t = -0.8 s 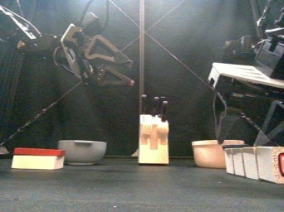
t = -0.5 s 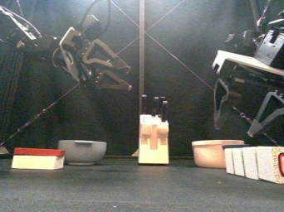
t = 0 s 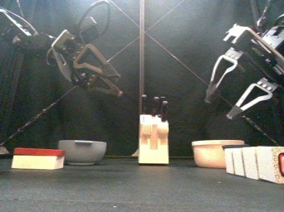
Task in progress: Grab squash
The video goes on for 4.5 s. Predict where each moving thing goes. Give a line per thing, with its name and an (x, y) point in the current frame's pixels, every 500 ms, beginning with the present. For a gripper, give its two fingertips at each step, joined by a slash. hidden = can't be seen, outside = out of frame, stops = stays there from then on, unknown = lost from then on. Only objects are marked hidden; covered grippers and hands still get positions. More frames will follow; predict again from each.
robot's left gripper: (116, 86)/(111, 72) (93, 93)/(85, 80) (63, 102)/(48, 89) (48, 103)/(29, 86) (23, 117)/outside outside outside outside outside outside
robot's right gripper: (208, 94)/(232, 111) (204, 70)/(217, 93) (206, 46)/(211, 70) (212, 42)/(215, 65) (214, 48)/(218, 70) (215, 50)/(219, 72) (215, 51)/(219, 73) (215, 52)/(219, 73) stops

